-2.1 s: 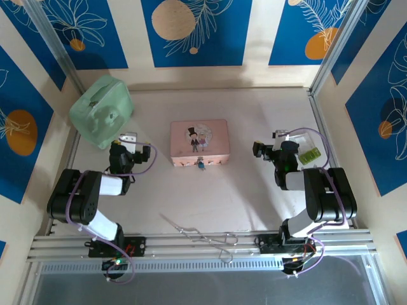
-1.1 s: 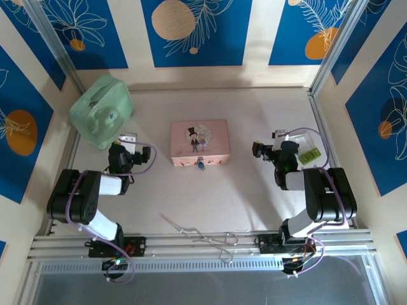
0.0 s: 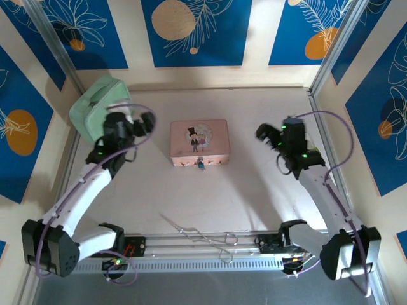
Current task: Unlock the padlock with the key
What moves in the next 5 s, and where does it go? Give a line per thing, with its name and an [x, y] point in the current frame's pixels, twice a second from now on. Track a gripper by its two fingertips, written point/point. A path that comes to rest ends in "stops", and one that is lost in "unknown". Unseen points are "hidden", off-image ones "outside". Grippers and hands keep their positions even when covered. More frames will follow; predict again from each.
robot's left gripper: [129, 118]/[149, 113] [166, 152]/[182, 151] [166, 153]/[183, 152] [163, 152]/[178, 148] [166, 153]/[179, 149] [168, 152]/[180, 149] stops
robot's right gripper: [264, 130]/[284, 141] [246, 155]/[269, 165] [211, 169]/[229, 168] [194, 168]/[210, 166] [197, 170]/[210, 168] [197, 169]/[210, 168] [195, 165]/[209, 164] [196, 165]/[210, 163] [197, 164]/[209, 163] [199, 164]/[207, 163] [201, 166]/[205, 165]

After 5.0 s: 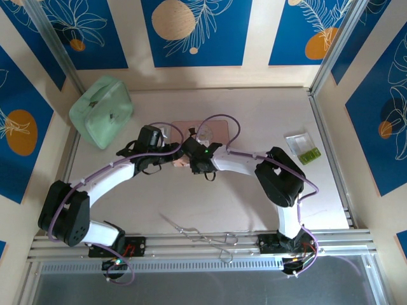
robot's left gripper: [171, 154]/[181, 151] [171, 154]/[181, 151] [171, 155]/[180, 152] [171, 155]/[181, 151] [172, 155]/[181, 151] [167, 155]/[175, 152] [169, 161]/[177, 158] stops

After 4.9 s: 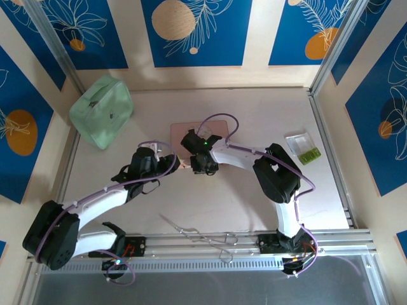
pink tin box: [200, 144] [200, 144] [200, 144] [200, 144] [200, 144] [200, 143] [201, 142] [200, 139] [198, 138] stops
robot's left gripper: [171, 162]/[179, 159] [172, 164]/[179, 161] [177, 175]/[186, 174] [192, 180]/[198, 180] [196, 177]/[201, 177] [195, 173]/[199, 173] [199, 170]/[201, 170] [201, 169]/[202, 169] [198, 166]/[198, 166] stops
robot's right gripper: [201, 170]/[206, 169] [200, 170]/[206, 170] [200, 171]/[206, 170] [200, 170]/[206, 170] [200, 170]/[205, 170] [198, 169]/[203, 169] [199, 167]/[204, 168] [195, 166]/[207, 168] [197, 162]/[209, 166] [195, 157]/[204, 161] [193, 156]/[200, 159]

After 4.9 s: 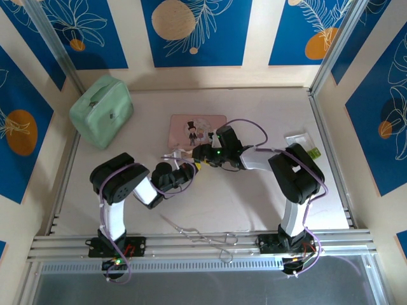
robot's left gripper: [198, 165]/[198, 165] [197, 164]/[197, 164] [192, 164]/[197, 162] [188, 164]/[192, 162] [189, 159]/[190, 159] [190, 163]/[190, 163] [191, 162]/[192, 161] [193, 161]/[193, 161] [192, 161]/[193, 160] [192, 160]/[194, 159] [194, 158]/[195, 157]

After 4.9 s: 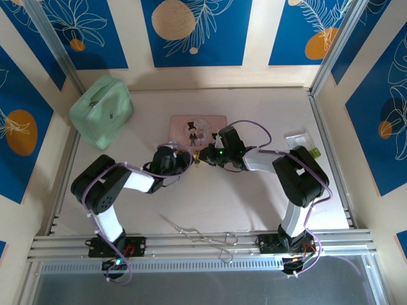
robot's left gripper: [194, 158]/[195, 157] [194, 158]/[195, 157] [191, 159]/[196, 155] [189, 160]/[194, 155] [193, 166]/[196, 162] [192, 167]/[194, 163] [194, 169]/[197, 165] [195, 169]/[197, 165] [195, 168]/[197, 164] [195, 168]/[197, 164] [192, 169]/[195, 164]

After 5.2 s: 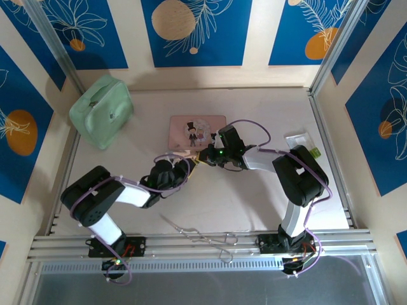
robot's left gripper: [193, 168]/[196, 163] [196, 168]/[198, 165] [197, 167]/[197, 165] [195, 166]/[197, 164] [195, 166]/[196, 164] [196, 165]/[197, 165] [197, 165]/[197, 165] [204, 172]/[204, 172] [188, 165]/[200, 165] [176, 166]/[184, 163] [179, 165]/[187, 162]
robot's right gripper: [199, 160]/[199, 160] [198, 159]/[199, 159] [198, 159]/[198, 159] [198, 159]/[198, 159] [198, 159]/[198, 159] [199, 158]/[199, 158] [199, 158]/[199, 158] [198, 164]/[198, 164] [200, 162]/[200, 162] [202, 164]/[202, 164] [204, 166]/[204, 166]

